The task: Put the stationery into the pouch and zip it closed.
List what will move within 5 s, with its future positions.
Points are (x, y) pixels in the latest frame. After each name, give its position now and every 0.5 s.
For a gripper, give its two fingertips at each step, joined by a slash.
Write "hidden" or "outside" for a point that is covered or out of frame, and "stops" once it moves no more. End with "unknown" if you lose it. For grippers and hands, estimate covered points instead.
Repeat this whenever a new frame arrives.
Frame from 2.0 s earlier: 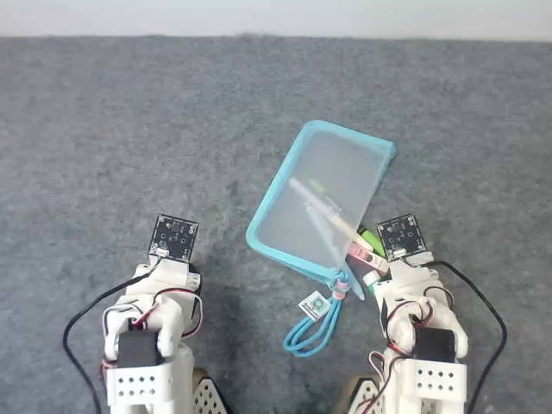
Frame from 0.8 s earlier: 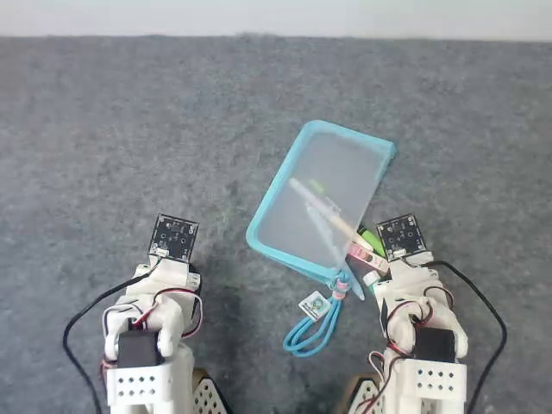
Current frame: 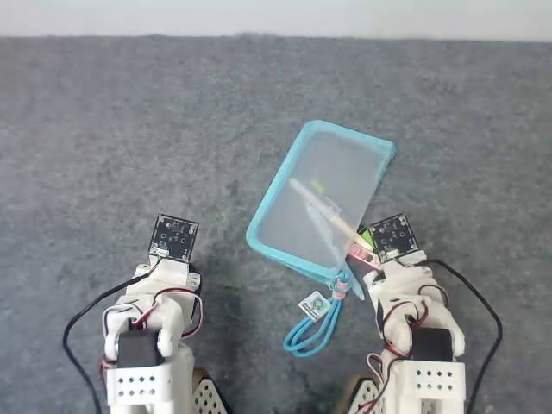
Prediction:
translucent blue zip pouch: (321, 200) (321, 200) (321, 200) (319, 192) (319, 190) (314, 180) (312, 177) (317, 165) (317, 144) stops
right gripper: (379, 279)/(387, 276) (378, 273)/(386, 269) (331, 262)/(339, 257) (309, 267)/(316, 261) (307, 266)/(314, 260) (304, 240)/(310, 234) (305, 263)/(312, 257) (312, 251)/(319, 245) (320, 229)/(328, 224) (351, 232)/(359, 228) (373, 215)/(382, 212)

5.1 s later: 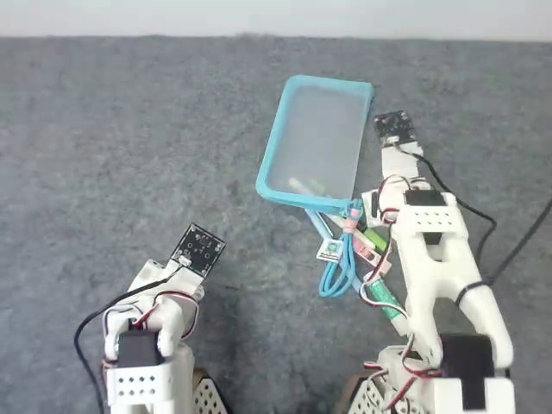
translucent blue zip pouch: (317, 144) (312, 143) (308, 142) (306, 141) (306, 141) (303, 146) (296, 157) (289, 169) stops
right gripper: (378, 211)/(386, 209) (362, 210)/(371, 209) (339, 223)/(351, 220) (318, 245)/(336, 237) (309, 268)/(332, 255) (308, 278)/(325, 268) (297, 284)/(308, 275) (286, 290)/(291, 282) (289, 281)/(299, 270) (291, 270)/(305, 257) (272, 265)/(282, 254)

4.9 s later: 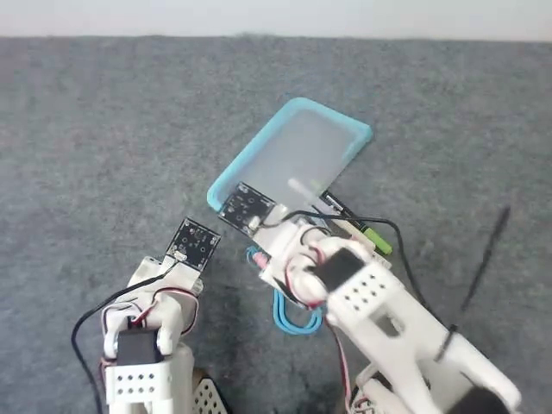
translucent blue zip pouch: (288, 171) (289, 166) (269, 164) (248, 162) (244, 161) (244, 161) (244, 161) (242, 161) (244, 162) (246, 170) (247, 174)
left gripper: (174, 271)/(182, 275) (166, 269)/(175, 273) (161, 264)/(170, 267) (155, 258)/(164, 261) (170, 228)/(185, 232) (247, 225)/(274, 228) (270, 233)/(293, 235) (271, 227)/(282, 230) (265, 196)/(273, 199) (263, 191)/(282, 197) (185, 216)/(205, 216)
right gripper: (274, 268)/(285, 256) (263, 254)/(271, 246) (289, 245)/(299, 238) (316, 236)/(327, 229) (366, 256)/(377, 253) (366, 263)/(378, 260) (367, 264)/(378, 261) (367, 264)/(378, 261) (367, 265)/(378, 262) (367, 265)/(378, 263) (337, 260)/(352, 254)

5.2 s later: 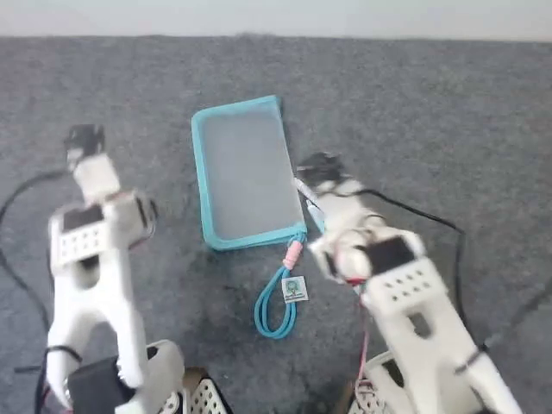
translucent blue zip pouch: (247, 174) (245, 173) (248, 173) (251, 174) (254, 174) (269, 176) (279, 174) (289, 175) (328, 192) (327, 197) (318, 185)
left gripper: (133, 232)/(150, 227) (123, 246)/(136, 241) (124, 245)/(138, 240) (125, 244)/(139, 239) (126, 242)/(141, 238) (161, 221)/(190, 218) (220, 220)/(252, 222) (223, 216)/(257, 216) (179, 198)/(219, 197) (191, 183)/(232, 184) (228, 198)/(262, 201)
right gripper: (317, 257)/(336, 248) (278, 267)/(301, 255) (293, 258)/(311, 249) (308, 248)/(322, 242) (323, 239)/(332, 235) (342, 209)/(350, 205) (332, 188)/(342, 183) (294, 211)/(302, 204) (300, 243)/(307, 236) (302, 246)/(309, 239) (285, 234)/(292, 227)

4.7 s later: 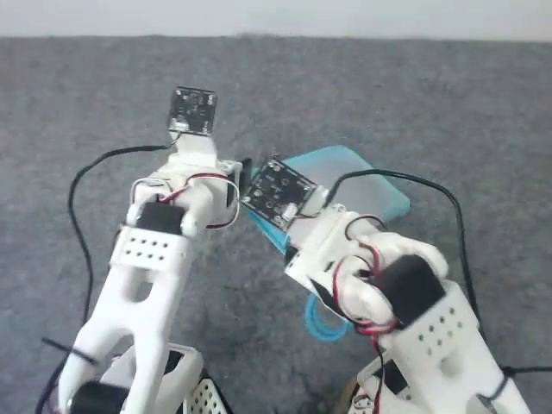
translucent blue zip pouch: (324, 203) (313, 174) (323, 161) (355, 182) (364, 259) (362, 252) (351, 256) (340, 260) (338, 261) (333, 263) (323, 251)
left gripper: (213, 184)/(252, 189) (238, 208)/(269, 210) (198, 206)/(227, 199) (158, 206)/(187, 195) (150, 216)/(179, 206) (163, 222)/(191, 212) stops
right gripper: (298, 256)/(305, 248) (276, 219)/(283, 212) (275, 237)/(282, 230) (277, 264)/(284, 257) (280, 257)/(285, 250) (284, 234)/(290, 226) (310, 244)/(320, 234) (336, 253)/(349, 242) (406, 269)/(419, 265) (405, 270)/(416, 267) (369, 204)/(378, 200)

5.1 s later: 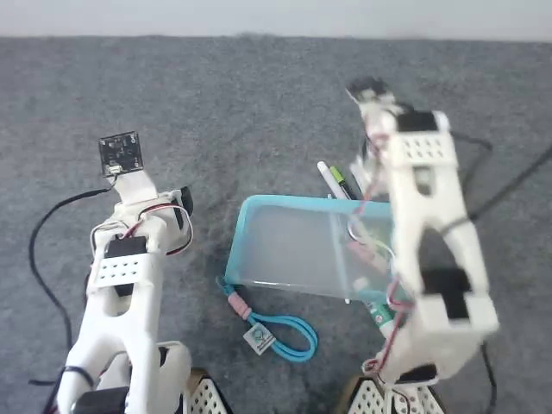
translucent blue zip pouch: (321, 248) (321, 248) (321, 248) (328, 236) (335, 198) (335, 198) (335, 198) (335, 198) (352, 186) (358, 196) (357, 220)
left gripper: (162, 219)/(189, 210) (162, 219)/(189, 210) (162, 219)/(189, 210) (162, 219)/(189, 210) (156, 219)/(183, 209) (128, 219)/(151, 203) (106, 224)/(126, 204) (106, 224)/(126, 204) (118, 221)/(139, 204) (166, 214)/(192, 206) (240, 204)/(271, 210)
right gripper: (361, 188)/(369, 184) (348, 179)/(356, 174) (343, 249)/(349, 242) (347, 273)/(352, 266) (336, 228)/(343, 220) (271, 240)/(283, 230) (229, 276)/(252, 260) (236, 283)/(252, 270) (270, 251)/(279, 242) (295, 256)/(301, 249) (315, 287)/(320, 279)

